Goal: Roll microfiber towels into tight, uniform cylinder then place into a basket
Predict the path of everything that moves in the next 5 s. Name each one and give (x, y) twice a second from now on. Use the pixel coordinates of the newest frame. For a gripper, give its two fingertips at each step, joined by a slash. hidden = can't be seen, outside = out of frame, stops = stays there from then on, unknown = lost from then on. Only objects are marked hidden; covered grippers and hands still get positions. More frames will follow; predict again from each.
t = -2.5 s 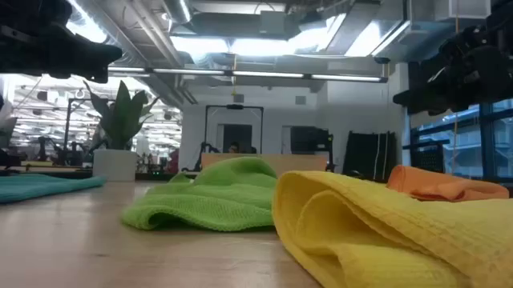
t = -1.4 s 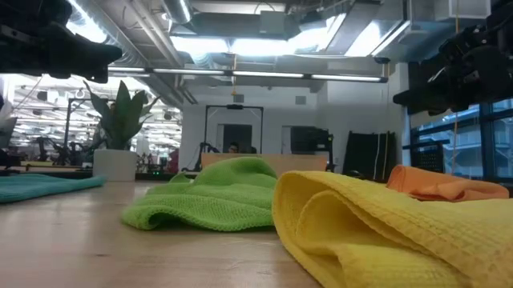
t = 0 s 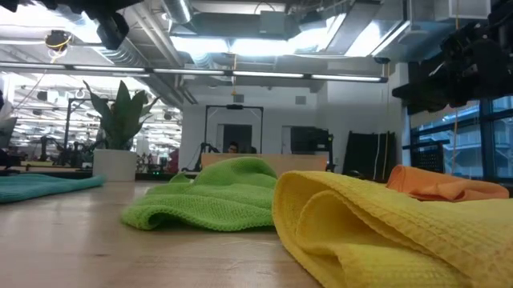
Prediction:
robot's left gripper: outside (150, 4)/(150, 4) (131, 7)/(131, 7) (107, 55)/(107, 55) (122, 69)/(121, 65) (163, 70)/(158, 64) (222, 123)/(219, 120) (230, 159)/(227, 156) (225, 183)/(222, 181) (227, 192)/(224, 192) (229, 188)/(226, 187)
robot's right gripper: (392, 91)/(392, 92) (398, 76)/(397, 76) (397, 53)/(397, 54) (394, 80)/(393, 80) (385, 82)/(375, 84) (398, 75)/(381, 81) stops

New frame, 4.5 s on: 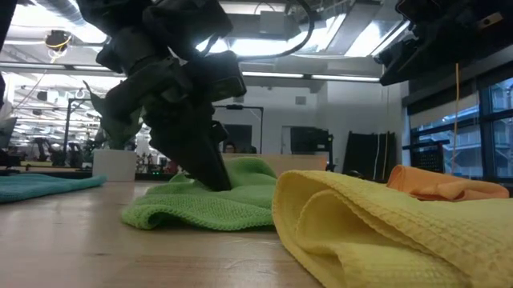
robot's left gripper: (227, 192)/(224, 192) (229, 188)/(226, 187) (225, 201)/(222, 201) (232, 193)/(232, 193) (211, 171)/(211, 171) (202, 169)/(200, 169) (221, 161)/(213, 160) (250, 150)/(243, 147) (243, 179)/(235, 178) (238, 192)/(230, 191) (236, 175)/(236, 175)
robot's right gripper: (400, 75)/(382, 82) (400, 75)/(382, 83) (400, 75)/(382, 83) (400, 76)/(382, 83) (401, 77)/(383, 84) (405, 82)/(386, 88) stops

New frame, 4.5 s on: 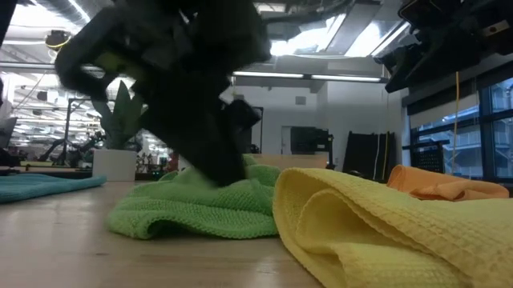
green microfiber towel: (206, 201) (203, 201) (201, 201) (196, 202) stops
robot's left gripper: (238, 192)/(230, 191) (236, 175)/(236, 175) (179, 166)/(179, 166) (144, 193)/(144, 193) (165, 196)/(165, 196) (164, 198)/(151, 196) (147, 142)/(136, 136) (186, 142)/(184, 144) (204, 160)/(201, 162) (202, 175)/(199, 177) (207, 179)/(204, 181)

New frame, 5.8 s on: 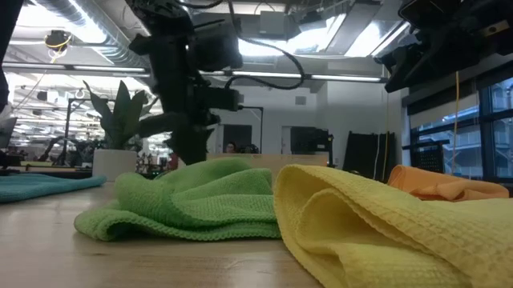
robot's left gripper: (203, 178)/(203, 178) (185, 157)/(185, 157) (160, 148)/(160, 148) (154, 161)/(154, 161) (162, 161)/(160, 162) (173, 149)/(172, 149) (174, 128)/(168, 123) (178, 164)/(181, 162) (167, 178)/(167, 178) (167, 186)/(164, 187) (169, 183)/(167, 185)

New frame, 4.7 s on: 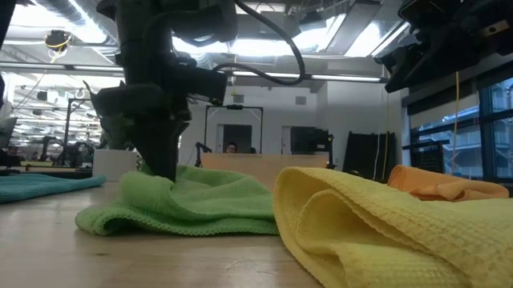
green microfiber towel: (187, 202) (187, 202) (186, 202) (186, 202) (186, 202) (186, 202) (186, 202) (186, 202) (184, 203) (180, 204) (176, 204)
robot's left gripper: (170, 183)/(168, 185) (169, 184)/(167, 185) (164, 190)/(164, 191) (163, 188)/(163, 188) (177, 168)/(177, 169) (175, 177)/(174, 179) (170, 181)/(168, 183) (167, 183)/(166, 185) (164, 185)/(164, 185) (142, 170)/(142, 170) (134, 169)/(134, 169)

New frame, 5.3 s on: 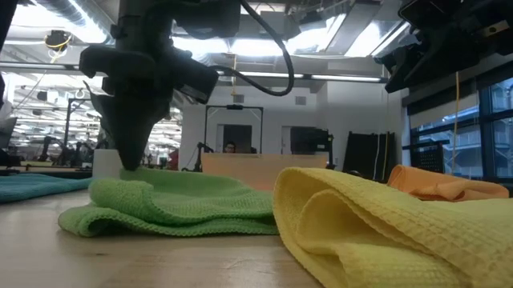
green microfiber towel: (173, 205) (173, 205) (173, 205) (173, 205) (173, 205) (173, 205) (173, 206) (178, 206) (195, 198) (201, 192) (205, 189)
robot's left gripper: (132, 170)/(130, 170) (125, 151)/(123, 151) (127, 120)/(122, 117) (115, 153)/(108, 153) (132, 151)/(127, 149) (107, 181)/(93, 184) (102, 204)/(84, 210) (89, 239)/(70, 248) (123, 224)/(123, 224) (139, 206)/(139, 206) (143, 205)/(143, 205)
robot's right gripper: (406, 84)/(388, 90) (404, 81)/(386, 87) (387, 91)/(361, 89) (360, 102)/(332, 100) (362, 105)/(332, 103) (362, 105)/(332, 103) (362, 105)/(332, 103) (363, 106)/(333, 104) (359, 105)/(330, 103) (339, 155)/(310, 142) (298, 204)/(271, 185)

